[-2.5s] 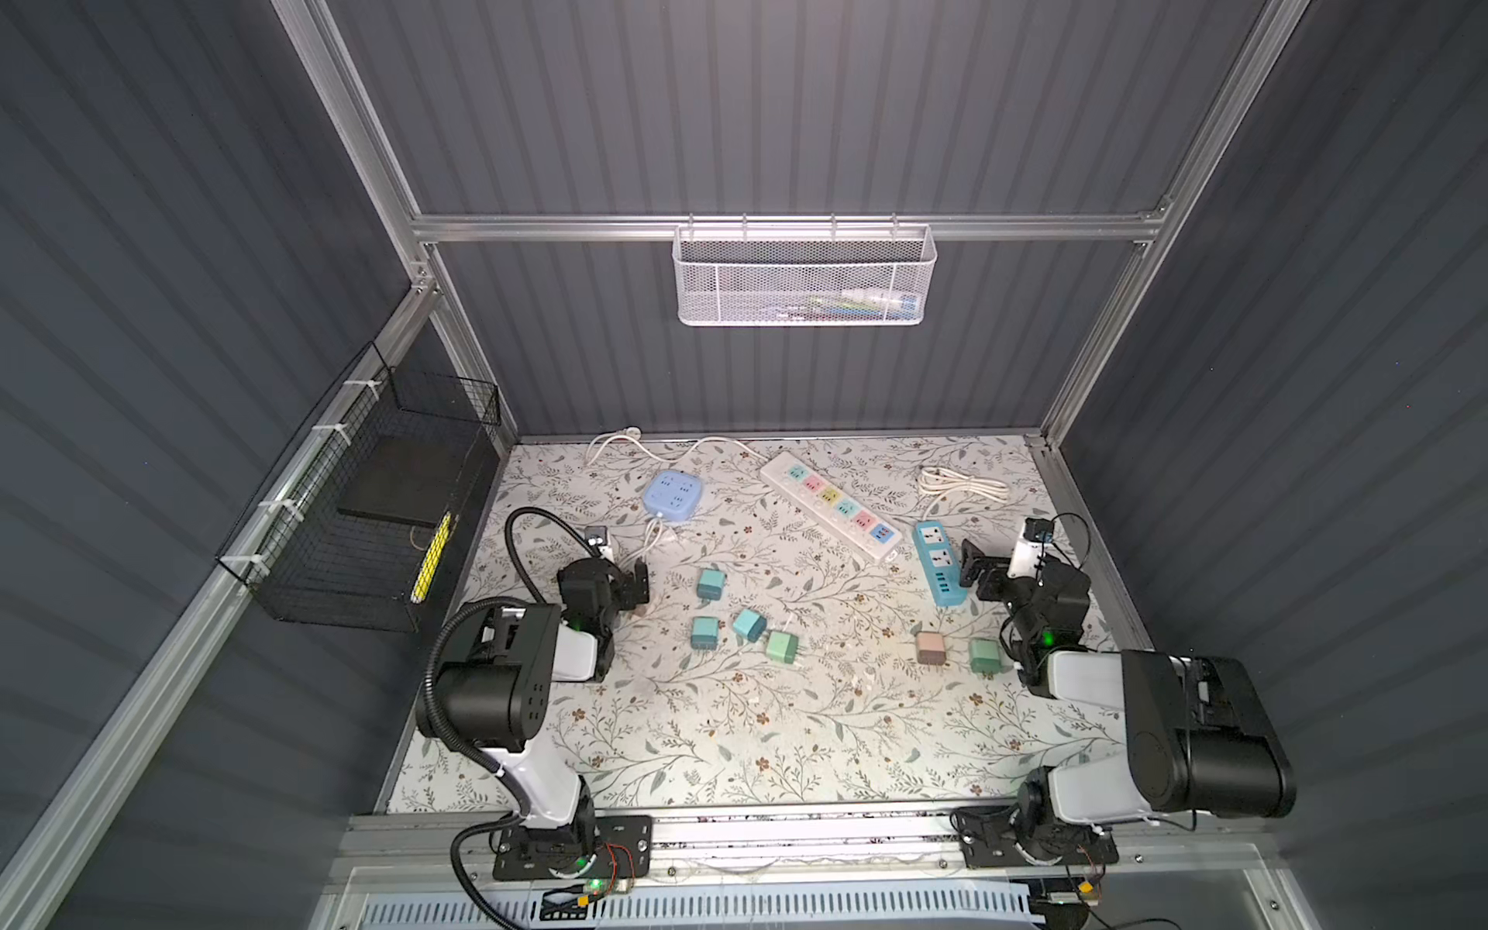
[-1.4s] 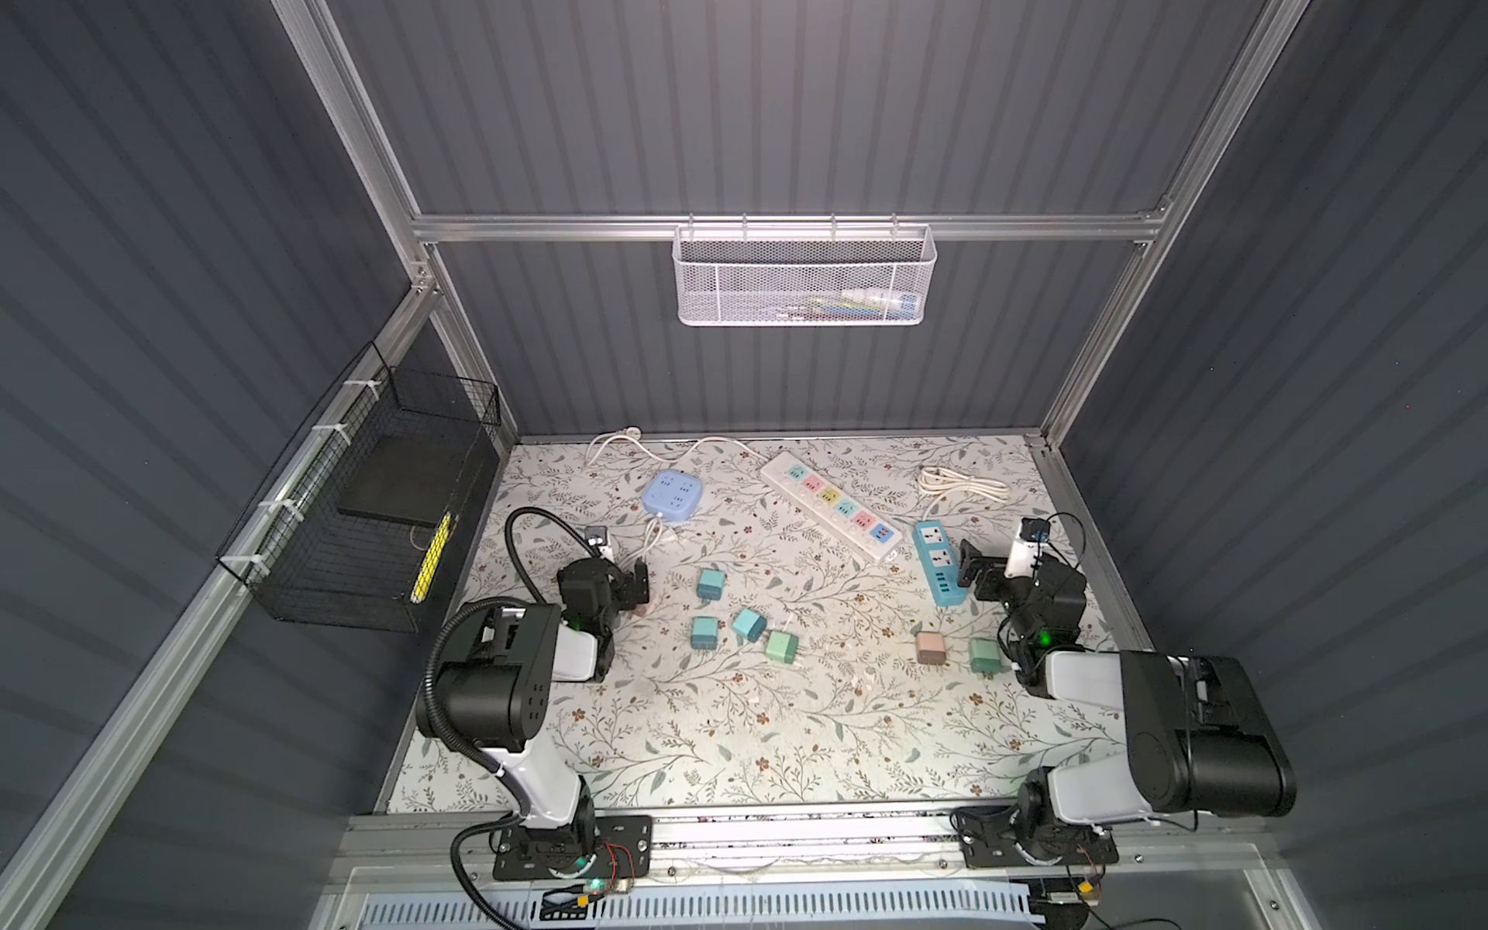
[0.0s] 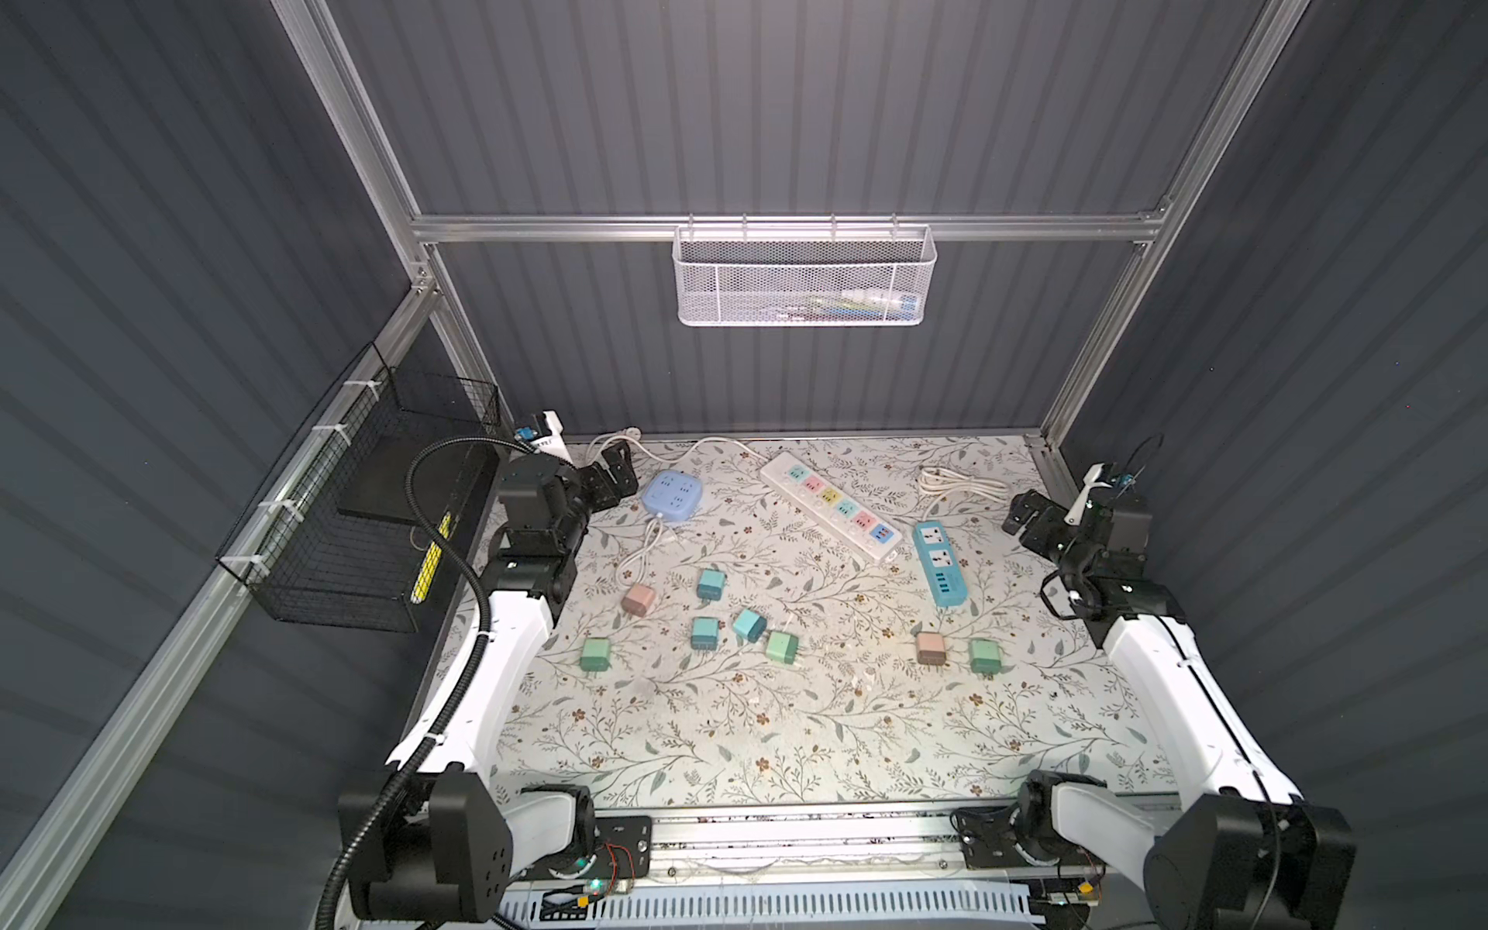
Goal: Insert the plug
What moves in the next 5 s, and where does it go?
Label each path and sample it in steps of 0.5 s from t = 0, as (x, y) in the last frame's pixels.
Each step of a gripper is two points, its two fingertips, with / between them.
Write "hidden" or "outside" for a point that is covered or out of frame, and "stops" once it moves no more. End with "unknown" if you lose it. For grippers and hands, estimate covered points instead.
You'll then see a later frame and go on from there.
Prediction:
teal power strip: (939, 563) (939, 563) (937, 563) (931, 573) (923, 600) stops
pink cube plug: (932, 646) (932, 646) (932, 646) (932, 650) (932, 660) (932, 660) (921, 663) hidden (863, 663) stops
bundled white power cord: (965, 484) (965, 484) (965, 484) (965, 493) (965, 516) stops
robot's left gripper: (569, 464)/(625, 445) (605, 447)/(647, 420) (720, 472)/(760, 463) (727, 482)/(764, 472) (728, 482)/(765, 473) (736, 489)/(774, 480) (744, 498)/(782, 489) (737, 503)/(776, 494) (737, 524)/(778, 515) (823, 600)/(863, 614) (837, 643)/(873, 664)
robot's right gripper: (1014, 499)/(1068, 528) (958, 498)/(1000, 515) (927, 545)/(966, 558) (914, 573)/(942, 578) (907, 612)/(941, 618) (914, 629)/(960, 645) (905, 654)/(932, 663) (849, 659)/(881, 667) (857, 620)/(897, 627) (898, 599)/(952, 606) (937, 612)/(967, 618)

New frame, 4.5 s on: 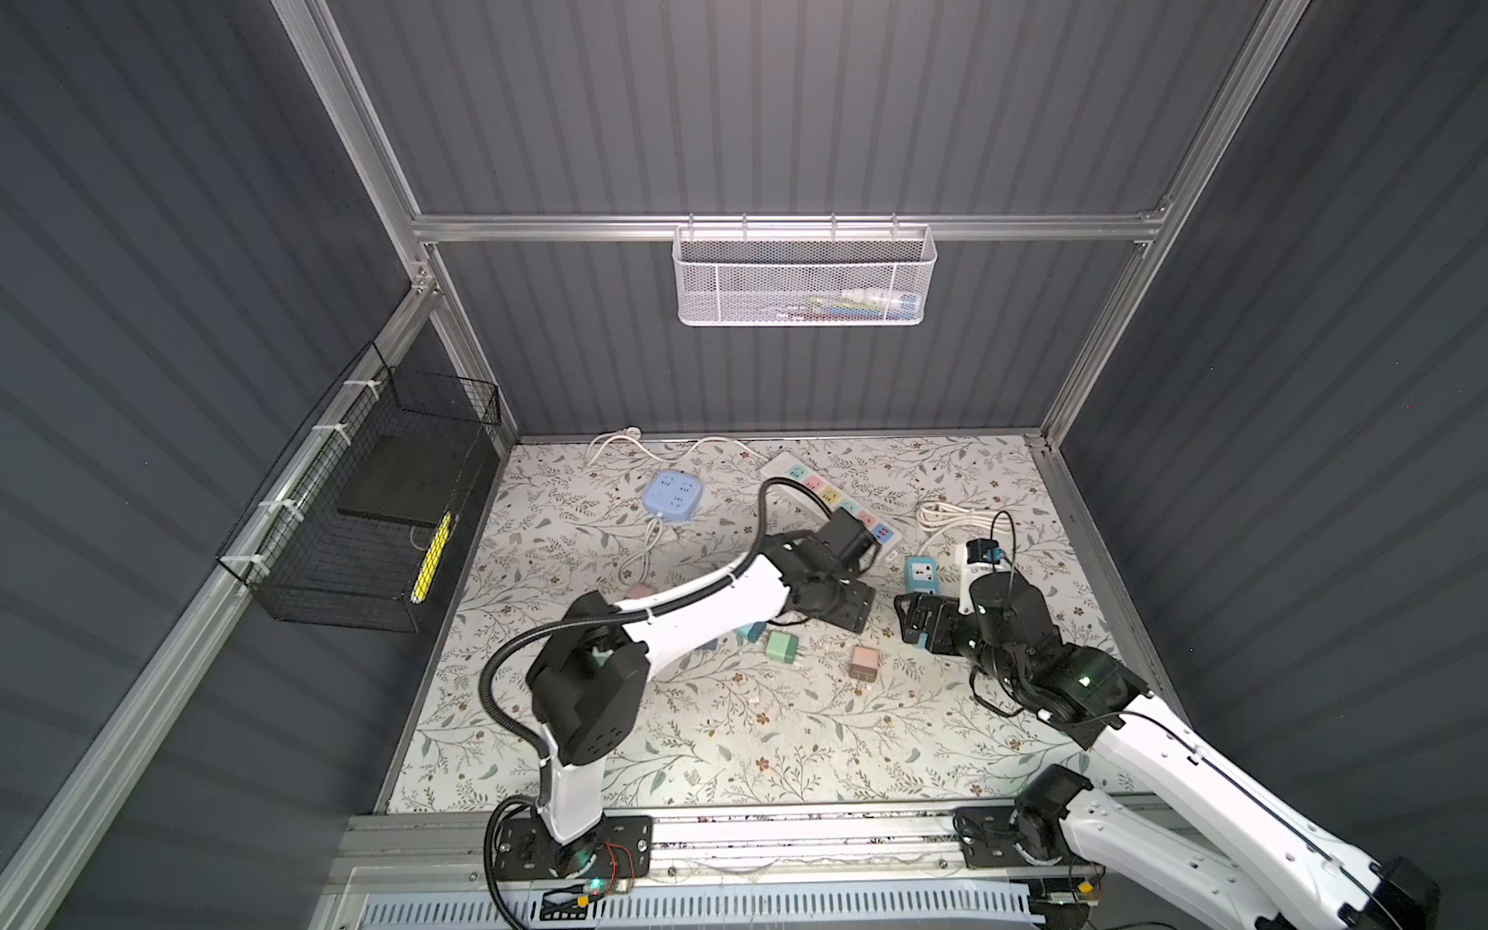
robot's left gripper: (823, 600)/(863, 614) (837, 643)/(873, 664) (843, 654)/(874, 670) (836, 652)/(866, 670) (844, 652)/(865, 666) (847, 632)/(866, 649) (866, 629)/(882, 651) (870, 630)/(885, 653) (870, 628)/(885, 651) (860, 610)/(889, 648) (812, 587)/(856, 619)
robot's right gripper: (898, 599)/(952, 606) (937, 612)/(967, 618) (939, 626)/(969, 635) (938, 626)/(969, 635) (940, 629)/(972, 638) (916, 633)/(946, 638) (878, 621)/(904, 621) (866, 628)/(887, 627) (863, 629)/(879, 629) (869, 625)/(882, 624) (942, 576)/(959, 579)

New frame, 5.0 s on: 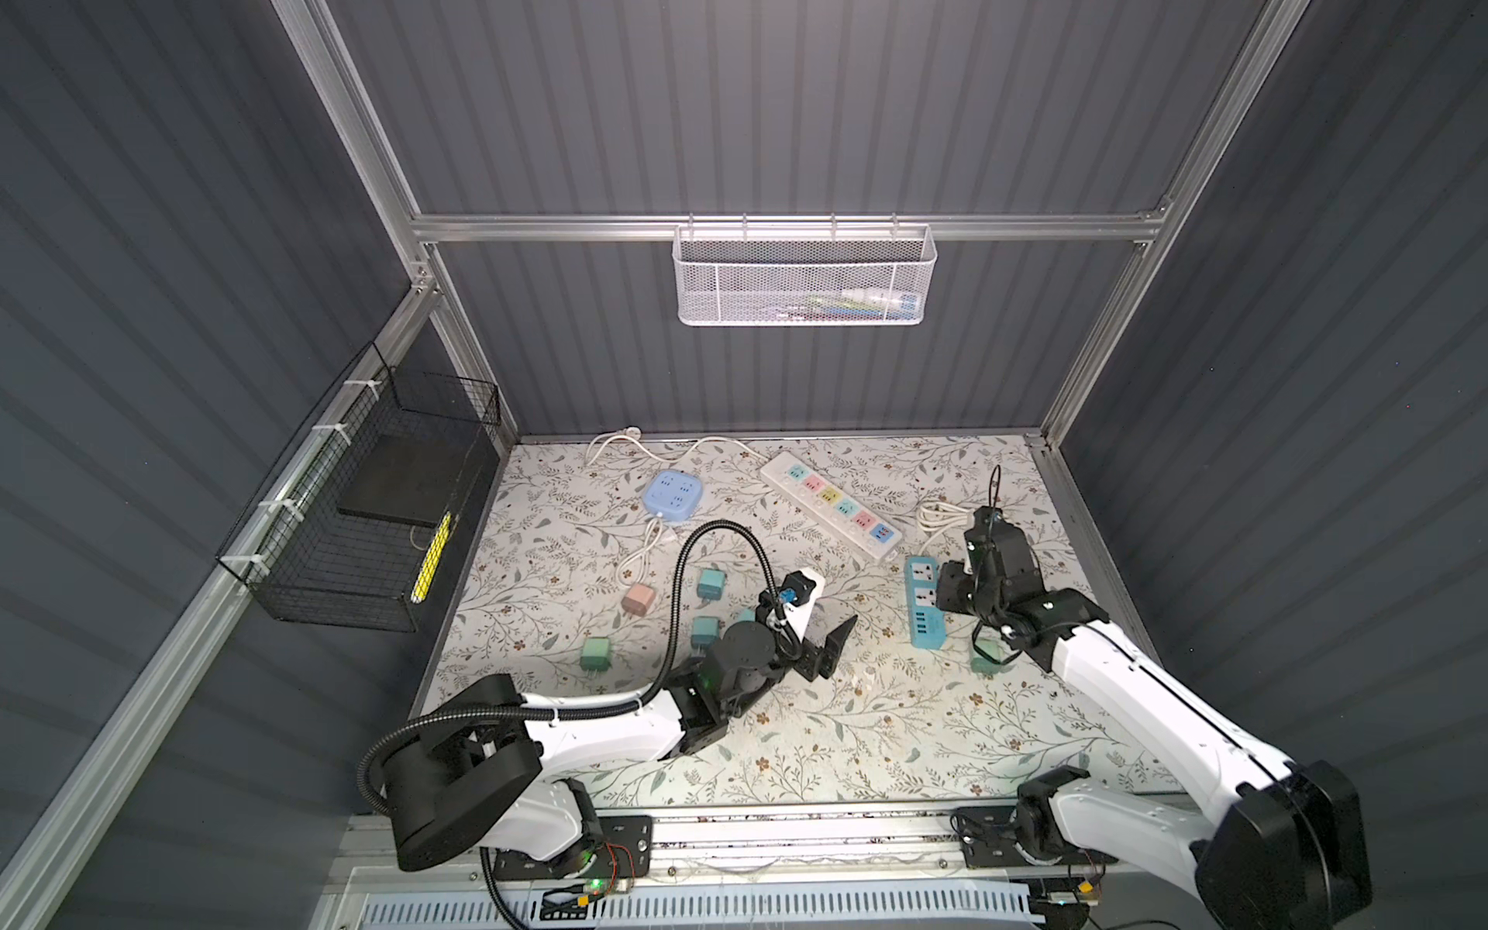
teal power strip: (923, 600) (923, 600) (923, 600) (923, 600) (921, 611) (917, 635) (911, 635) stops
bundled white power cord: (965, 516) (965, 516) (965, 516) (965, 516) (962, 525) (955, 542) stops
robot's right gripper: (942, 576)/(959, 579) (935, 558)/(952, 560) (930, 551)/(947, 553) (926, 554)/(943, 556) (924, 568)/(940, 571) (921, 593)/(937, 599) (952, 632)/(969, 639) (931, 647)/(948, 653) (909, 587)/(926, 588) stops

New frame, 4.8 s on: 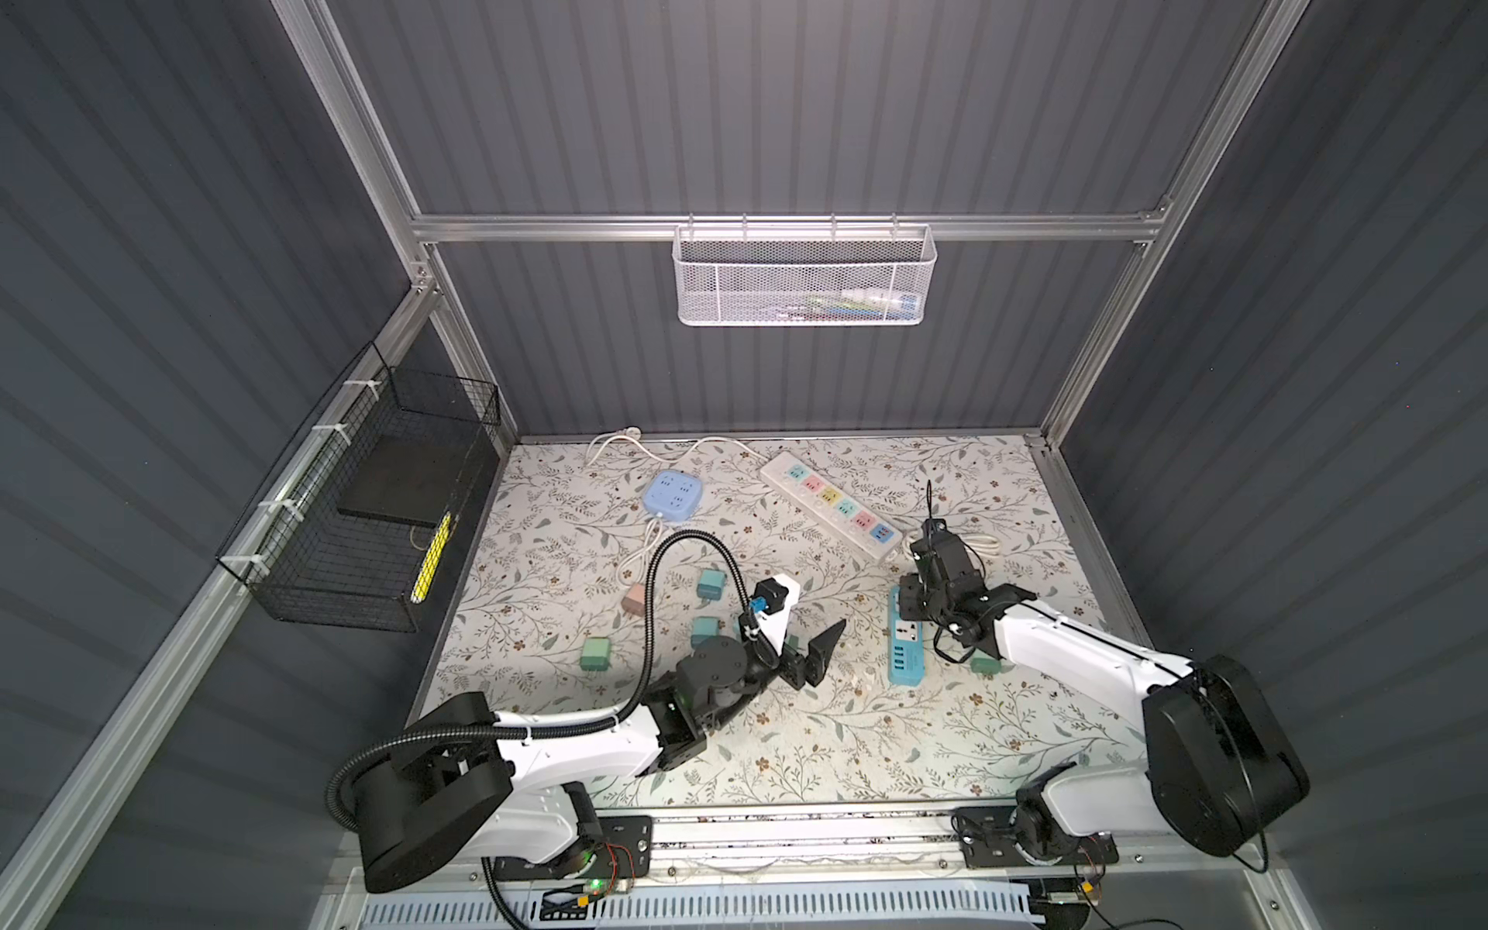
robot's left gripper: (801, 593)/(845, 624) (801, 593)/(845, 624) (801, 592)/(845, 624) (796, 577)/(847, 608) (779, 546)/(843, 565) (772, 519)/(837, 532) (769, 533)/(832, 548) (772, 532)/(835, 549) (766, 530)/(829, 547) (682, 555)/(744, 544) (695, 575)/(755, 566)
robot's right gripper: (908, 589)/(924, 589) (905, 598)/(922, 599) (892, 601)/(929, 604) (910, 563)/(949, 570) (914, 591)/(951, 600) (970, 616)/(1012, 639) (963, 650)/(996, 670) (960, 653)/(985, 669) (961, 644)/(986, 657) (862, 662)/(889, 664) (831, 671)/(857, 673)

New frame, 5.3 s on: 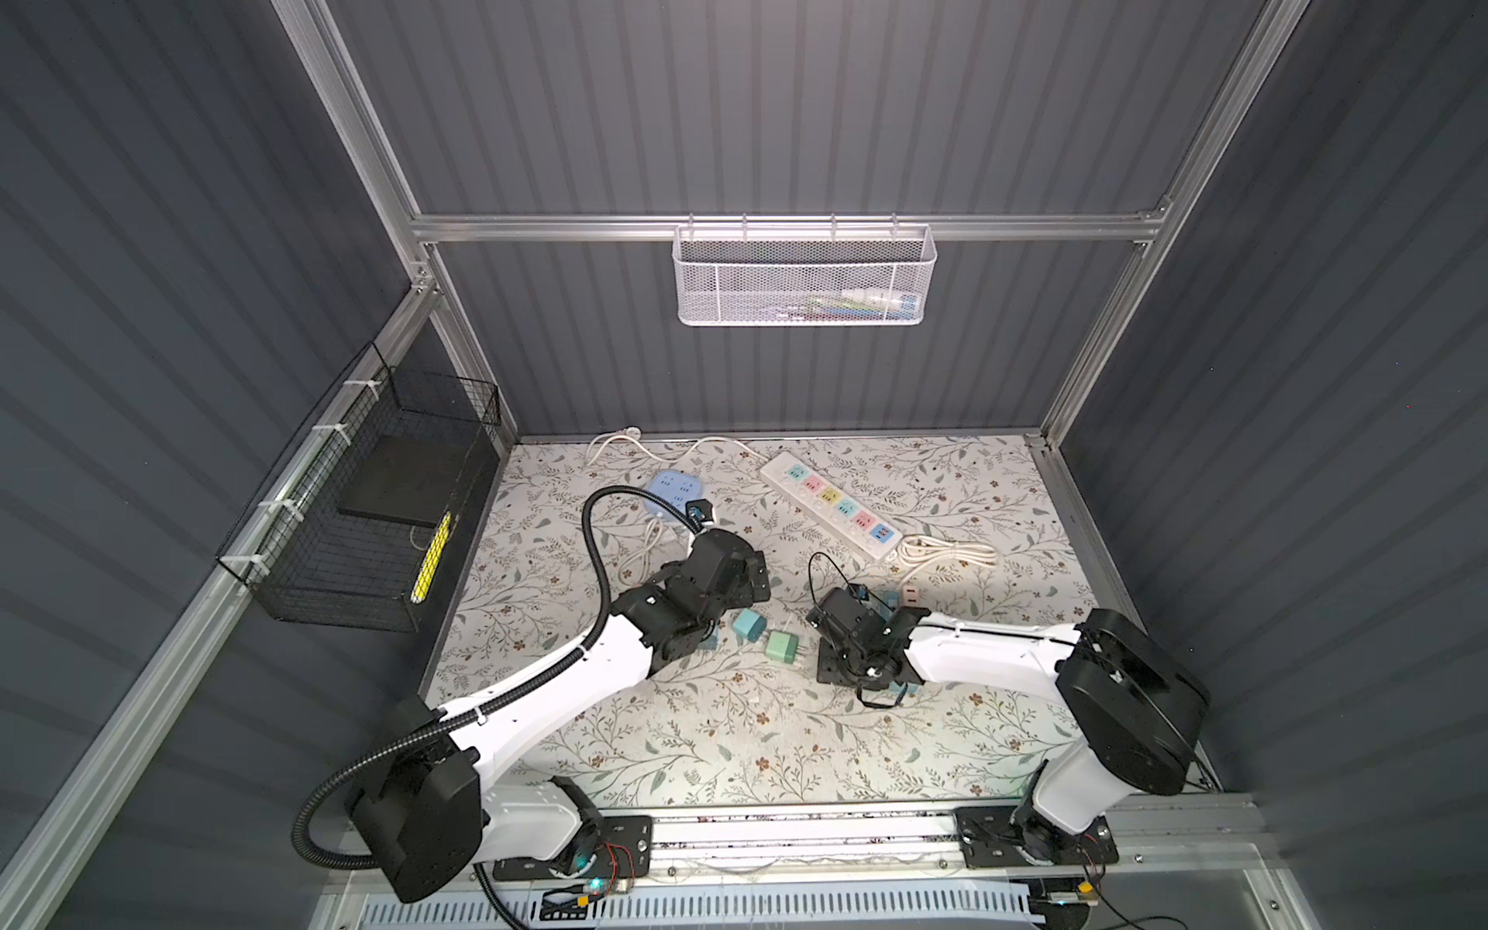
green cube plug: hidden hidden (830, 658) hidden hidden hidden hidden hidden (851, 635) stops
robot's left gripper: (698, 568)/(758, 561) (698, 573)/(759, 572) (771, 597)/(811, 618) (815, 636)/(845, 668) (819, 643)/(845, 670) (817, 650)/(841, 674) (817, 654)/(837, 674) (823, 646)/(841, 663) (848, 630)/(865, 649) stops
robot's right gripper: (820, 666)/(851, 671) (804, 662)/(840, 670) (884, 657)/(927, 666) (932, 650)/(969, 662) (932, 649)/(968, 660) (932, 648)/(966, 658) (933, 649)/(966, 659) (929, 644)/(961, 653) (889, 625)/(915, 629) (861, 618)/(881, 621) (851, 621)/(869, 624)

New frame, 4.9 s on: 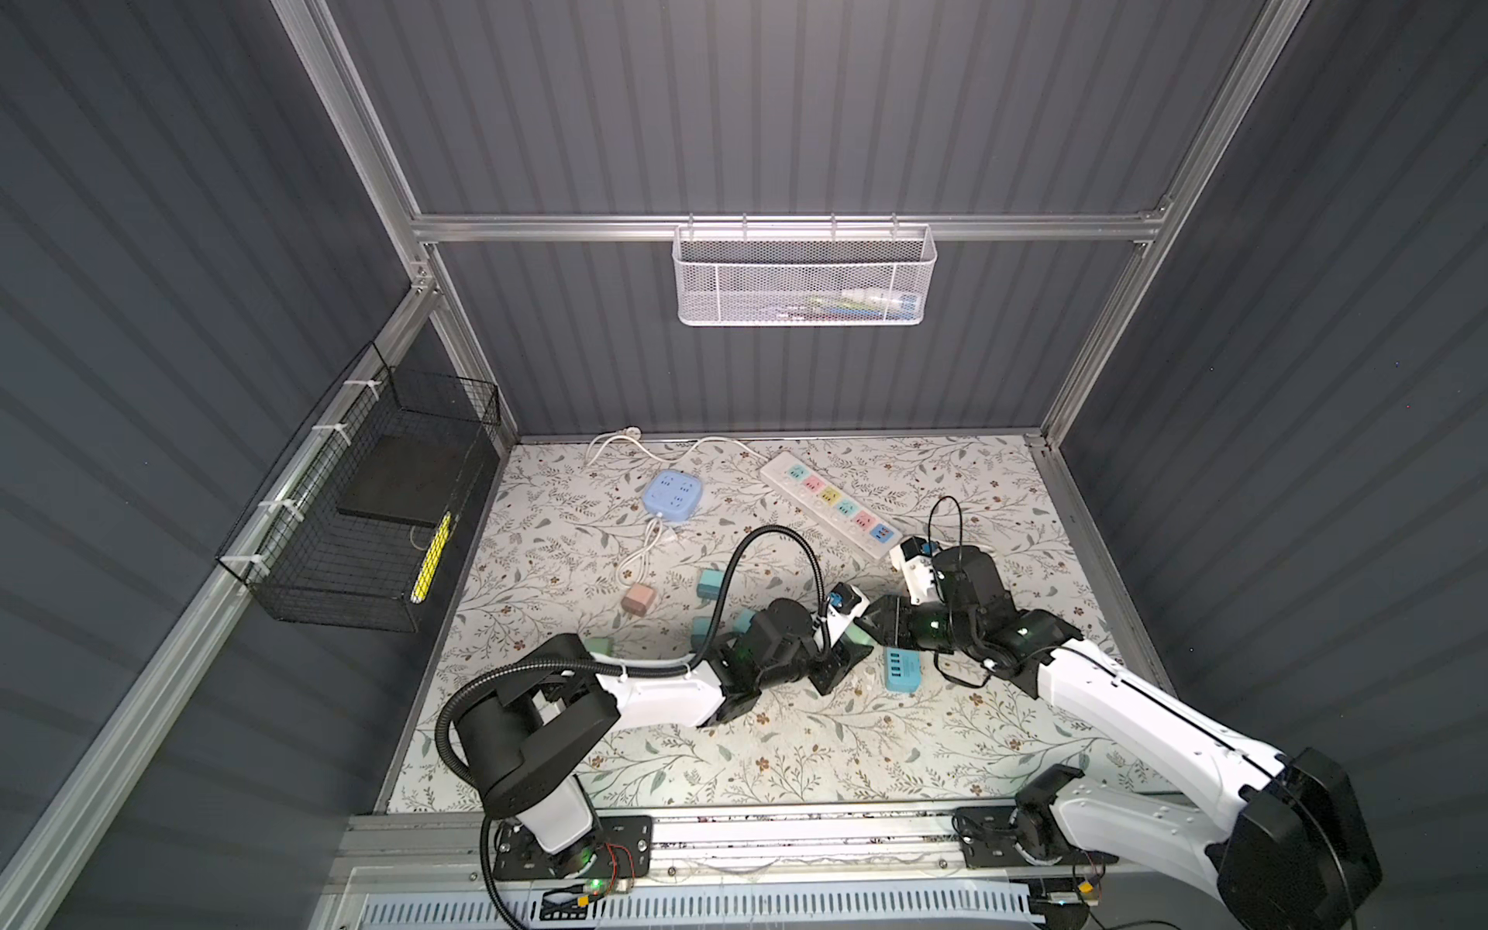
robot's left gripper: (855, 630)/(872, 650) (857, 626)/(876, 650) (778, 593)/(823, 610) (730, 607)/(786, 607) (724, 610)/(781, 608) (728, 609)/(785, 608) (731, 606)/(789, 606) (731, 608)/(789, 609) (729, 608)/(786, 608) stops
robot's right gripper: (854, 619)/(870, 622) (853, 623)/(866, 625) (910, 609)/(926, 612) (915, 621)/(932, 624) (909, 619)/(926, 621) (908, 614)/(925, 616) (903, 611)/(921, 612) (900, 616)/(917, 617) (891, 614)/(908, 616) (880, 619)/(922, 621) (868, 648)/(923, 654)

